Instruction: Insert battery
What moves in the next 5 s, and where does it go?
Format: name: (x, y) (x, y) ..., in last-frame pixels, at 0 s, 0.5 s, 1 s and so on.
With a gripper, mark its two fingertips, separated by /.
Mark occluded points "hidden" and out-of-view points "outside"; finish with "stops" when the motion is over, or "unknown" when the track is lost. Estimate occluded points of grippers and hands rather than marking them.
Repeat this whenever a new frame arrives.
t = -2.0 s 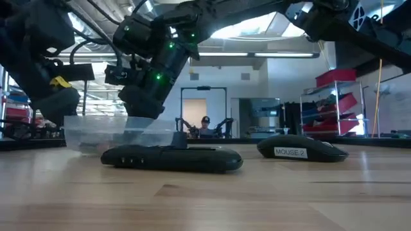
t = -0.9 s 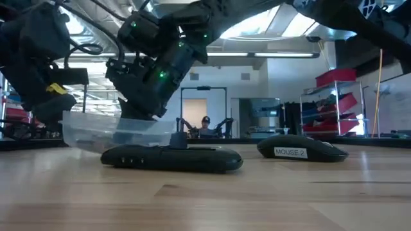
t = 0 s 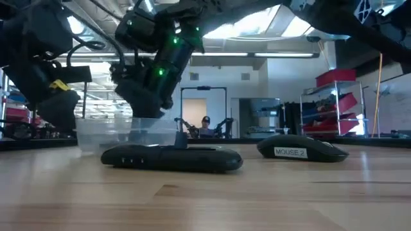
clear plastic container: (127, 135) (127, 135) (127, 135) (127, 135) (127, 135) (126, 136) (124, 136) (124, 136) (126, 136) (137, 135) (139, 135)
left gripper: (73, 135)/(77, 133) (73, 135)/(77, 133) (73, 136)/(77, 133) (74, 136)/(78, 133) (75, 136)/(78, 133) (75, 135)/(79, 133) (75, 135)/(79, 133) (76, 135)/(80, 133) (77, 135)/(81, 132) (84, 134)/(88, 131) (87, 131)/(90, 129)
right gripper: (128, 144)/(136, 142) (134, 125)/(138, 124) (140, 110)/(143, 109) (126, 141)/(133, 141) (129, 143)/(137, 143) (130, 142)/(137, 141) (125, 122)/(129, 121) (132, 101)/(136, 100) (137, 121)/(142, 121) (144, 141)/(152, 141) (139, 141)/(148, 141)

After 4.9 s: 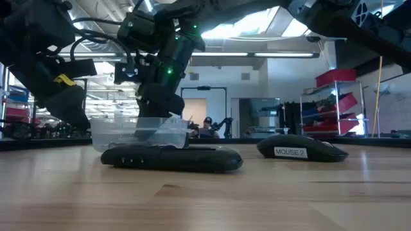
clear plastic container: (139, 135) (142, 135) (147, 134) (153, 134) (157, 134) (153, 134) (149, 134) (145, 135) (138, 135) (132, 136) (130, 136)
battery: hidden hidden hidden hidden hidden hidden hidden (158, 140) (152, 133) (146, 125) (143, 90)
black battery cover: hidden (205, 151) (209, 151) (215, 151) (220, 151) stops
left gripper: (87, 131)/(90, 128) (88, 133)/(91, 130) (88, 133)/(92, 131) (88, 133)/(91, 131) (87, 134)/(91, 131) (87, 136)/(91, 133) (87, 139)/(91, 135) (87, 140)/(91, 137) (86, 139)/(90, 136) stops
right gripper: (136, 141)/(144, 141) (149, 141)/(165, 141) (155, 141)/(173, 142) (157, 142)/(173, 142) (159, 143)/(173, 143) (161, 143)/(172, 143) (163, 144)/(171, 143) (161, 141)/(167, 140) (155, 134)/(161, 132) (148, 127)/(154, 125) (147, 92)/(152, 90)

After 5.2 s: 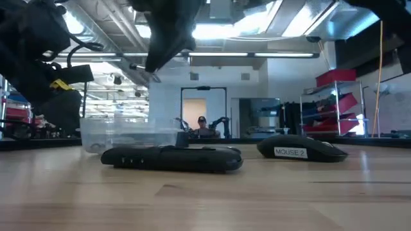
clear plastic container: (130, 136) (130, 136) (134, 136) (136, 136) (139, 136) (145, 136) (149, 135) stops
black remote control: (172, 158) (172, 158) (172, 158) (174, 158) (173, 158) (169, 159) (167, 159) (177, 156) (189, 152) (188, 155) (186, 157)
battery: (143, 68) (191, 77) (204, 124) (201, 140) (200, 146) (197, 147) (196, 148) (201, 145) (207, 141) (207, 143) (206, 144)
left gripper: (82, 138)/(86, 135) (73, 139)/(64, 135) (79, 129)/(40, 125) (77, 124)/(34, 120) (83, 132)/(42, 130) (97, 148)/(53, 145) (106, 158)/(60, 155) (109, 158)/(61, 155) (116, 147)/(68, 147) (128, 118)/(84, 128) (143, 98)/(101, 113)
right gripper: (147, 71)/(152, 69) (204, 77)/(211, 74) (213, 122)/(221, 119) (209, 140)/(216, 137) (207, 148)/(213, 144) (202, 150)/(209, 145) (200, 151)/(207, 146) (206, 147)/(213, 143) (210, 139)/(216, 136) (199, 134)/(205, 132) (194, 132)/(199, 129)

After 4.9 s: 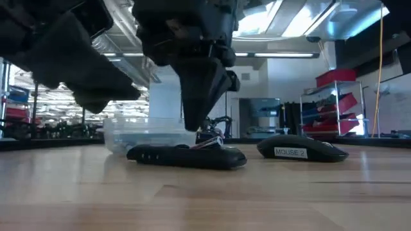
clear plastic container: (150, 136) (150, 136) (145, 133) (142, 133) (141, 136) (140, 136) (137, 136) stops
battery: (206, 144) (206, 144) (207, 146) (207, 145) (208, 141) (210, 141) (208, 143) (207, 144) (208, 139) (209, 134) (222, 142)
left gripper: (139, 94)/(97, 112) (161, 112)/(116, 116) (157, 124)/(115, 122) (152, 114)/(112, 117) (148, 81)/(107, 100) (158, 89)/(110, 106) (156, 97)/(108, 103) (153, 106)/(106, 99) (149, 107)/(99, 104) (145, 108)/(93, 108) (157, 137)/(100, 132)
right gripper: (191, 131)/(196, 128) (207, 137)/(212, 134) (210, 144)/(216, 141) (211, 147)/(218, 143) (213, 142)/(219, 139) (217, 143)/(222, 140) (215, 145)/(220, 142) (213, 148)/(219, 144) (214, 142)/(220, 138) (215, 136)/(221, 133) (228, 146)/(233, 141)

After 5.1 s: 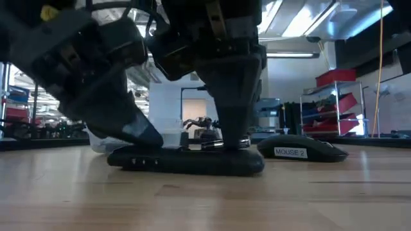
battery: (225, 144) (217, 146) (213, 148) (212, 149) (212, 146) (211, 137) (210, 135) (200, 135) (197, 142) (193, 148) (195, 146)
right gripper: (231, 148)/(236, 144) (221, 150)/(227, 146) (216, 151)/(222, 147) (215, 151)/(221, 148) (214, 148)/(221, 145) (215, 139)/(220, 135) (213, 137)/(218, 134) (196, 137)/(202, 135) (190, 144)/(201, 142) (184, 151)/(200, 150) (186, 150)/(203, 148)

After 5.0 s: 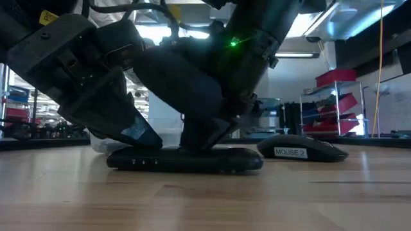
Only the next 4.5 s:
battery: (195, 146) (223, 130) (214, 134) (209, 145) (209, 144) (209, 144) (209, 144) (209, 144) (213, 138) (215, 131)
right gripper: (186, 150)/(203, 148) (219, 133)/(225, 130) (207, 135)/(216, 132) (203, 147)/(212, 143) (213, 141)/(217, 138) (209, 139)/(213, 136) (214, 143)/(219, 140) (219, 148)/(225, 144) (226, 146)/(231, 141) (230, 140)/(239, 134)

